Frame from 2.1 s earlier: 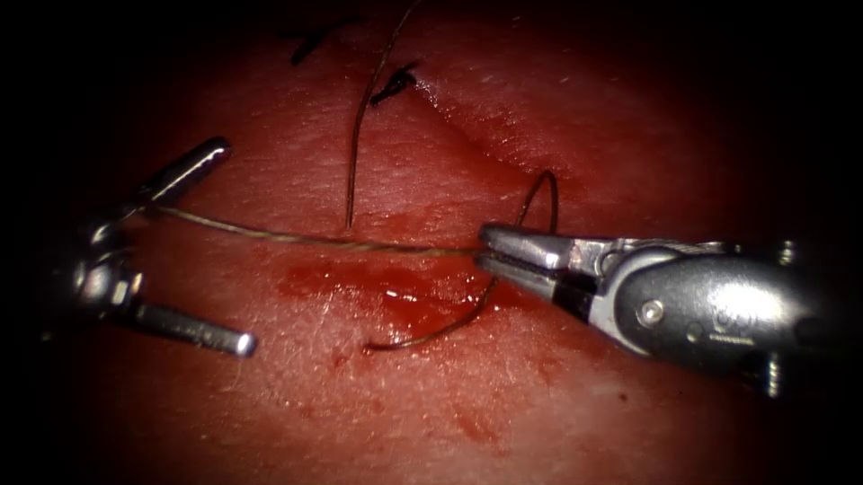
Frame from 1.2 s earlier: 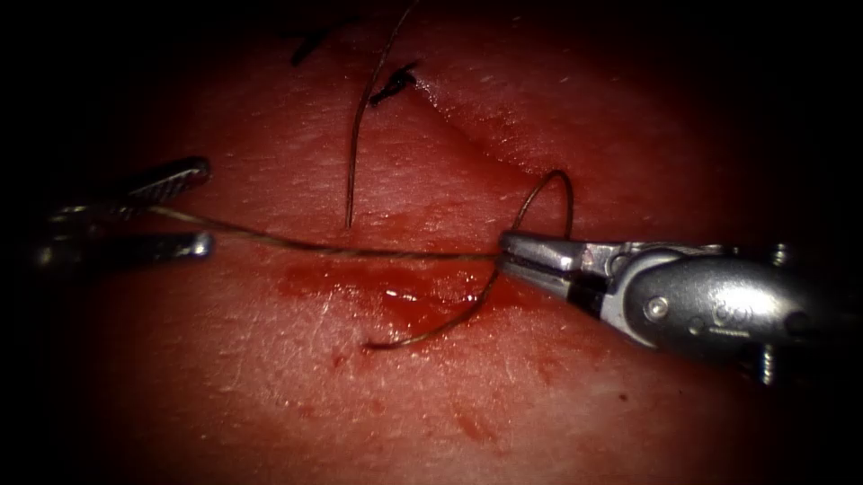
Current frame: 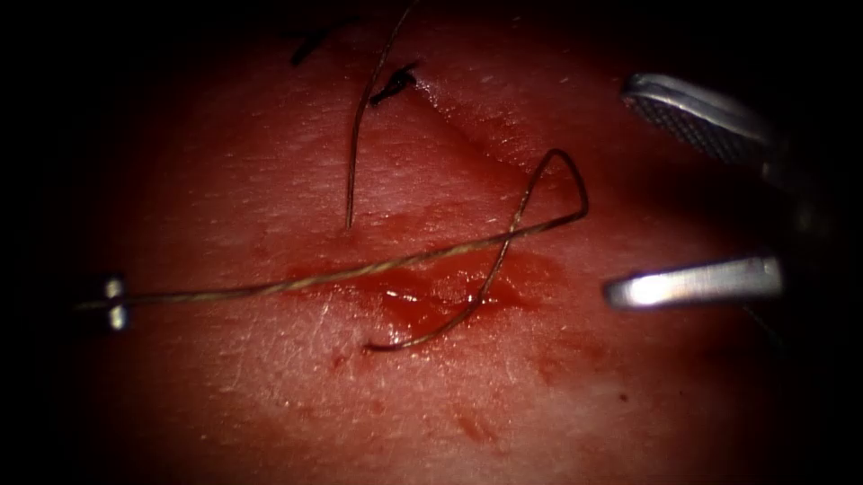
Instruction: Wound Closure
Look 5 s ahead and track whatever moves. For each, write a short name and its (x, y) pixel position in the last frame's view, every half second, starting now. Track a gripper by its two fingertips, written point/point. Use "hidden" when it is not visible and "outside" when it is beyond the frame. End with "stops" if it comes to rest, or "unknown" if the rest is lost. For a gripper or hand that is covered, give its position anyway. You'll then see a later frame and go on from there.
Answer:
brown suture thread: (384, 256) (394, 286) (428, 243) (441, 215) (429, 225) (416, 237) (402, 249) (407, 242) (410, 236) (404, 237) (398, 239)
left gripper: (119, 286)/(121, 318) (75, 310)/(73, 343) (129, 157)/(132, 185) (236, 172)/(244, 197) (277, 268)/(284, 292) (284, 299)/(291, 326) (297, 310)/(303, 342) (339, 216)/(341, 244) (368, 153)/(367, 177) (346, 213)/(345, 236) (325, 272)/(324, 294)
right gripper: (626, 88)/(607, 292) (496, 161)/(501, 176) (366, 296)/(370, 314) (316, 303)/(318, 321) (301, 263)/(303, 283) (305, 218)/(300, 272) (307, 170)/(293, 280) (291, 213)/(286, 309) (282, 243)/(283, 328) (302, 218)/(293, 311) (321, 194)/(303, 295)

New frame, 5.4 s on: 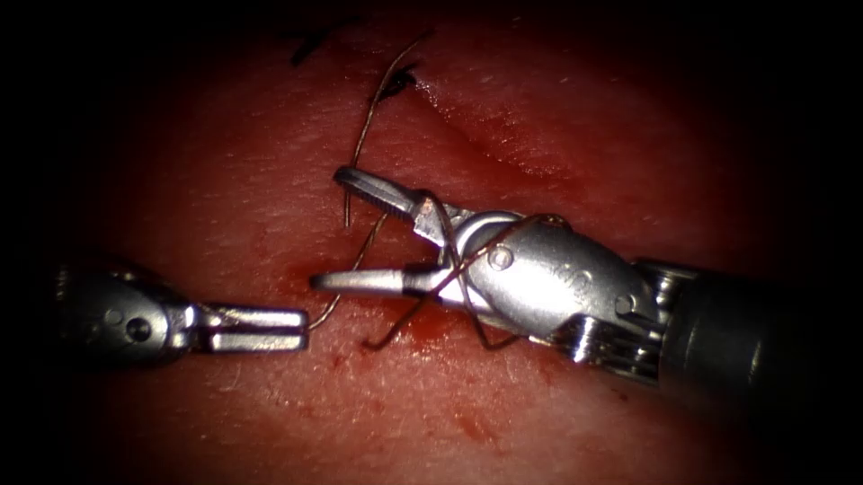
brown suture thread: (394, 240) (391, 236) (381, 220) (371, 205) (371, 197) (367, 199) (354, 212) (349, 225) (355, 234) (355, 243) (354, 252)
left gripper: (307, 319)/(307, 341) (318, 304)/(318, 326) (338, 269)/(338, 291) (359, 234)/(357, 256) (350, 233)/(348, 254) (272, 113)/(273, 129) outside outside outside outside outside
right gripper: (337, 174)/(311, 282) (359, 160)/(317, 251) (368, 141)/(316, 203) (378, 123)/(316, 156) (336, 114)/(317, 128) (342, 138)/(332, 150) (340, 200)/(328, 214) (340, 260)/(328, 275) (352, 306)/(339, 321) (356, 356)/(341, 372) (339, 380)/(326, 399)

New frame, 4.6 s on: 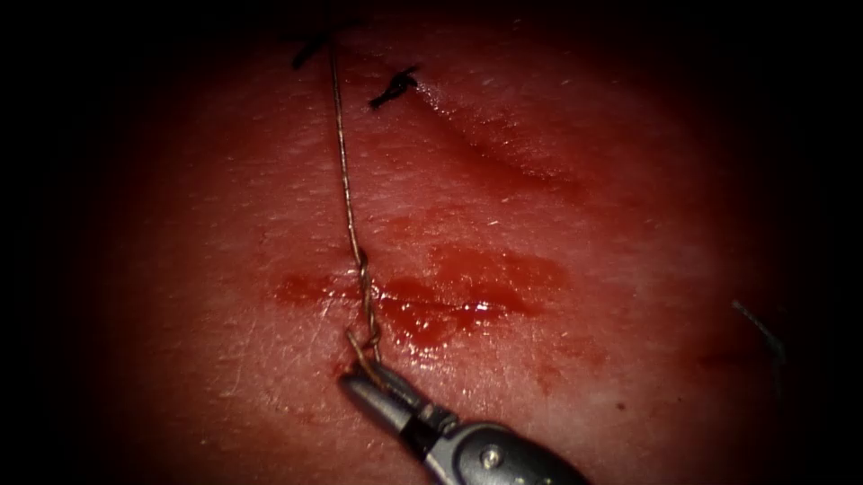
brown suture thread: (355, 245) (353, 253) (345, 256) (342, 260) (334, 267) (336, 269) (342, 267) (352, 246) (361, 202) (348, 253) (363, 267)
left gripper: outside outside outside outside outside outside outside outside outside (100, 170)/(97, 186) (154, 285)/(157, 309)
right gripper: (356, 366)/(341, 383) (334, 384)/(322, 403) (317, 389)/(303, 408) (309, 398)/(296, 418) (297, 414)/(283, 432) (305, 426)/(293, 440) (330, 454)/(320, 462) (368, 418)/(345, 456) (415, 282)/(360, 396) (369, 222)/(316, 325) (361, 179)/(317, 283)

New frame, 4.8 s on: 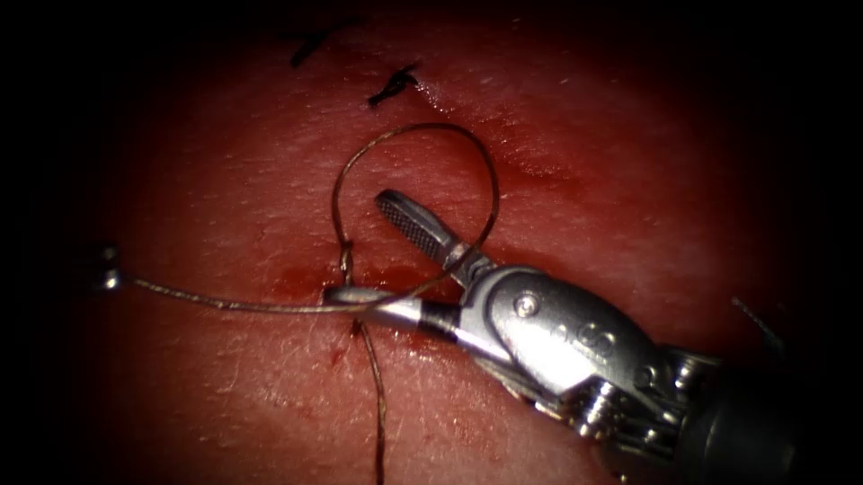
brown suture thread: (353, 267) (378, 267) (378, 253) (376, 288) (375, 323) (371, 323) (367, 323) (359, 317) (348, 321) (338, 323) (337, 307)
left gripper: (111, 255)/(115, 279) (220, 330)/(220, 354) (290, 222)/(289, 244) (265, 214)/(264, 235) (240, 206)/(239, 226) (230, 225)/(229, 245) (220, 244)/(218, 264) (171, 443)/(170, 465) outside outside outside
right gripper: (380, 195)/(325, 295) (333, 155)/(305, 265) (247, 282)/(280, 376) (293, 360)/(360, 430) (340, 439)/(440, 483) (340, 440)/(400, 470) (340, 441)/(360, 455) (316, 392)/(336, 412) (340, 296)/(352, 317) (352, 256)/(363, 273) (344, 202)/(348, 217)

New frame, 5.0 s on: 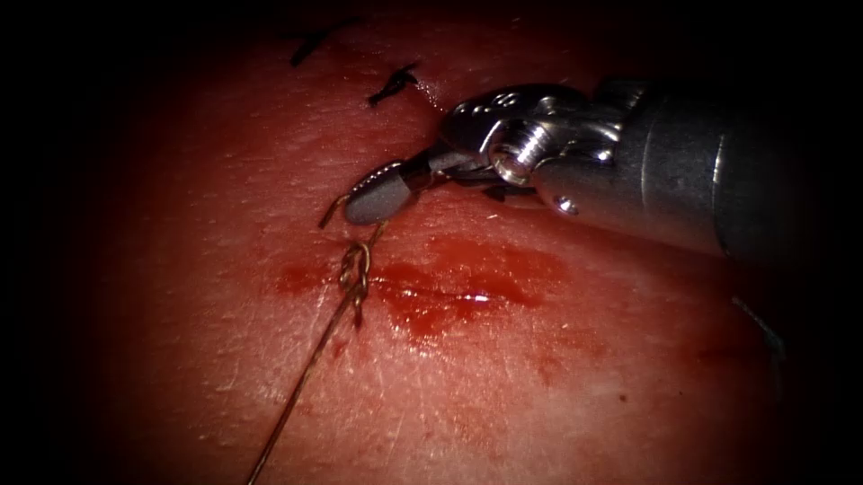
brown suture thread: (337, 307) (333, 303) (335, 302) (336, 305) (326, 307) (298, 298) (266, 287) (261, 279) (256, 280) (240, 289) (260, 241)
right gripper: (344, 202)/(348, 217) (337, 198)/(334, 209) (335, 202)/(333, 214) (343, 189)/(335, 204) (366, 129)/(333, 161) (365, 118)/(329, 170) (359, 118)/(324, 192) (278, 158)/(259, 210) (136, 213)/(133, 227) (120, 232)/(118, 248) (335, 206)/(333, 223)

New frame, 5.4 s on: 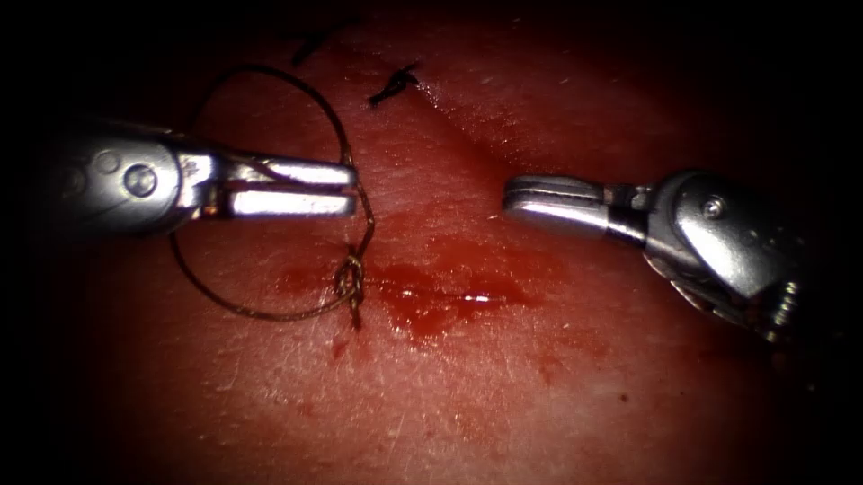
brown suture thread: (276, 202) (269, 221) (262, 241) (256, 258) (256, 267) (286, 260) (353, 239) (389, 221) (380, 242) (364, 259) (356, 253)
left gripper: (356, 175)/(355, 205) (290, 225)/(277, 265) (225, 275)/(200, 325) (173, 315)/(138, 373) outside outside (297, 89)/(297, 110) (287, 164)/(287, 184) (256, 252)/(258, 275) (232, 290)/(234, 313) (225, 273)/(227, 295)
right gripper: (507, 185)/(504, 203) (363, 182)/(361, 199) (219, 179)/(218, 195) (99, 203)/(100, 219) (76, 335)/(82, 357) (84, 349)/(105, 435) (185, 172)/(191, 334) (320, 43)/(260, 155) (356, 82)/(286, 161) (363, 127)/(293, 181) (359, 132)/(287, 174)

